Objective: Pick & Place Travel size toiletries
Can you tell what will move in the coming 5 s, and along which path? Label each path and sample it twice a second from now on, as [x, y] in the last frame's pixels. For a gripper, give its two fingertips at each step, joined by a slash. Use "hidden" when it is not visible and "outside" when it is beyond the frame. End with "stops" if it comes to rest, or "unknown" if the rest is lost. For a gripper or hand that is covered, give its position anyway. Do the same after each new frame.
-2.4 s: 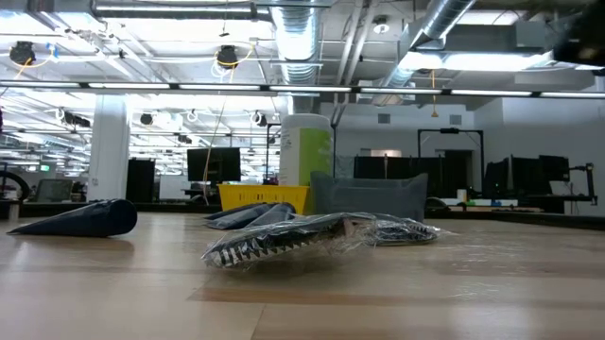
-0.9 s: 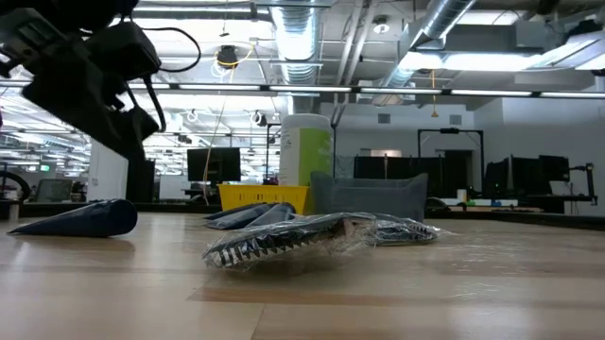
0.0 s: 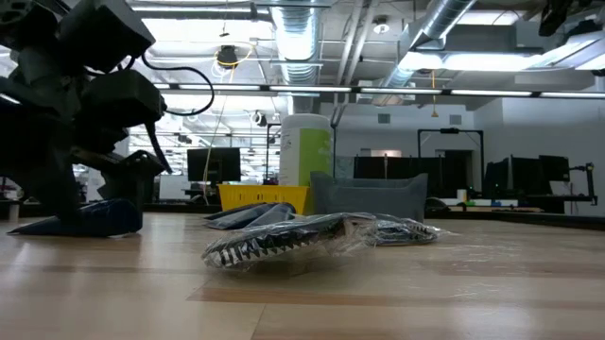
dark blue toiletry tube: [79, 219] [83, 219] [130, 187] [176, 183] [222, 179] [268, 176] [267, 190] hidden hidden hidden hidden
robot's left gripper: [133, 235]/[74, 227] [138, 235]/[108, 236] [175, 185]/[159, 183] [253, 102]/[254, 101] [280, 138]/[282, 139] [280, 169]/[282, 172] [281, 171]/[282, 174] [280, 171]/[282, 175] [251, 124]/[244, 119] [220, 203]/[206, 199] [245, 203]/[253, 194]

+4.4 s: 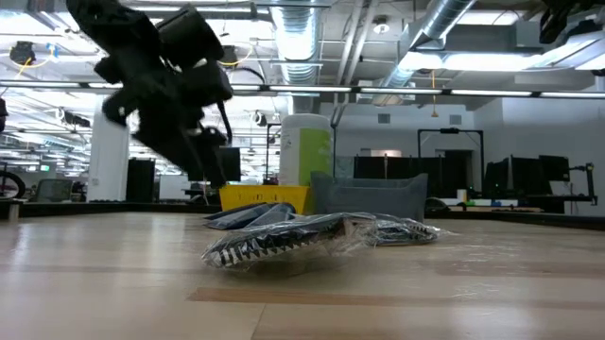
dark blue toiletry tube: [244, 217] [244, 217] [244, 217] [244, 216] [252, 197] [264, 137] [249, 142] [266, 168] [270, 178] hidden hidden
robot's left gripper: [223, 187]/[204, 179] [241, 204]/[247, 197] [250, 215]/[262, 214] [246, 226]/[258, 228] [249, 213]/[255, 211] [263, 146]/[268, 141] [250, 146]/[255, 145] [268, 171]/[271, 173] [275, 184]/[277, 188] [276, 184]/[275, 189] [273, 173]/[275, 180]

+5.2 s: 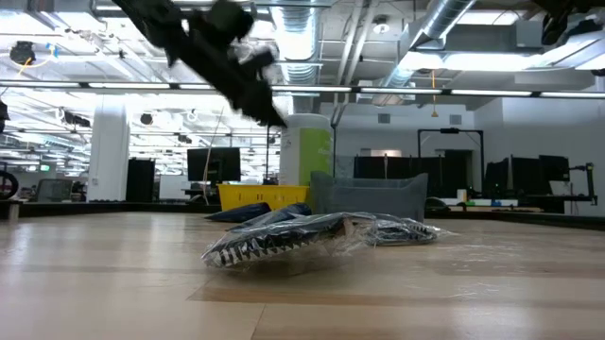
dark blue toiletry tube: [274, 217] [274, 217] [274, 217] [273, 219] [283, 219] [292, 218] [296, 218] [294, 219] [289, 210] [282, 173] [275, 136]
robot's left gripper: [281, 127]/[287, 128] [299, 128]/[313, 120] [292, 206]/[316, 204] [287, 227]/[311, 227] [294, 216]/[305, 214] [297, 105]/[305, 103] [316, 123]/[322, 116] [323, 198]/[341, 193] [316, 231]/[332, 232] [317, 228]/[325, 228] [311, 148]/[319, 145]

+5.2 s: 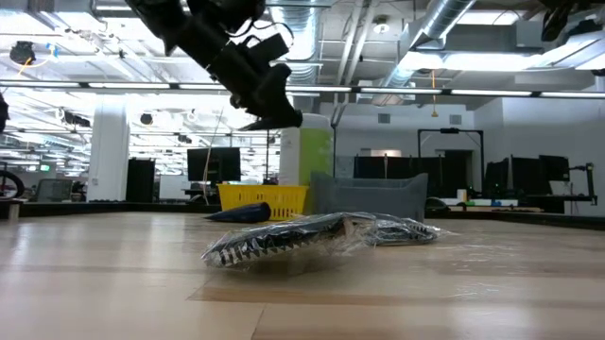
dark blue toiletry tube: [272, 121] [268, 148] [268, 178] hidden hidden hidden hidden hidden hidden hidden hidden
robot's left gripper: [292, 125]/[299, 125] [281, 146]/[286, 146] [288, 190]/[290, 191] [290, 188]/[293, 191] [276, 107]/[283, 101] [217, 178]/[217, 172] [207, 207]/[210, 206] [211, 221]/[218, 222] [211, 228]/[214, 230] [215, 220]/[217, 218] [231, 170]/[233, 165]

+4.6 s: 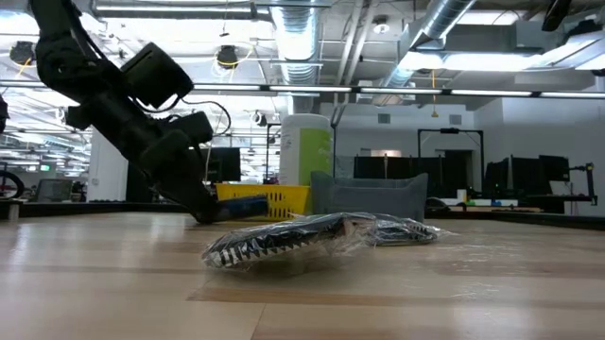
dark blue toiletry tube: [233, 209] [233, 215] [233, 215] [234, 212] [237, 204] [240, 196] [243, 174] [245, 147] [263, 173] hidden hidden
robot's left gripper: [216, 216]/[218, 214] [232, 164]/[233, 159] [247, 170]/[246, 159] [264, 212]/[268, 210] [257, 230]/[263, 230] [262, 208]/[267, 204] [269, 133]/[274, 129] [263, 132]/[268, 131] [281, 162]/[284, 164] [279, 166]/[284, 171] [240, 17]/[246, 9]
robot's right gripper: outside outside outside outside outside outside outside outside outside outside outside/[477, 8]

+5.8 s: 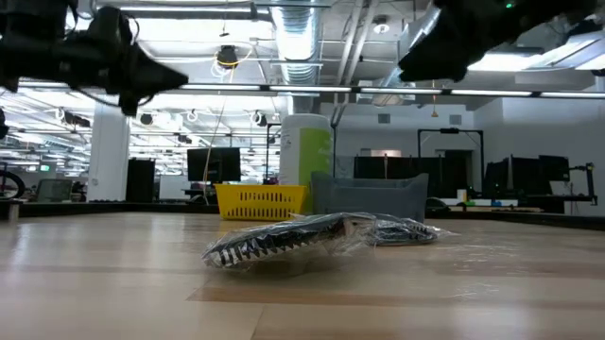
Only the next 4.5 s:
plastic-wrapped hairbrush: [374, 230] [372, 228] [367, 227] [365, 224] [332, 210] [304, 163] [326, 156] [347, 148] [362, 177] [364, 187]
robot's left gripper: [189, 78]/[189, 78] [183, 93]/[183, 93] [180, 87]/[180, 87] [180, 87]/[180, 87] [180, 86]/[180, 86] stops
robot's right gripper: [402, 65]/[403, 76] [378, 155]/[372, 160] [374, 225]/[368, 223] [375, 227]/[374, 227] [344, 196]/[344, 196] [309, 139]/[309, 139] [316, 89]/[316, 89] [356, 129]/[356, 129] [363, 160]/[363, 160] [368, 172]/[368, 172]

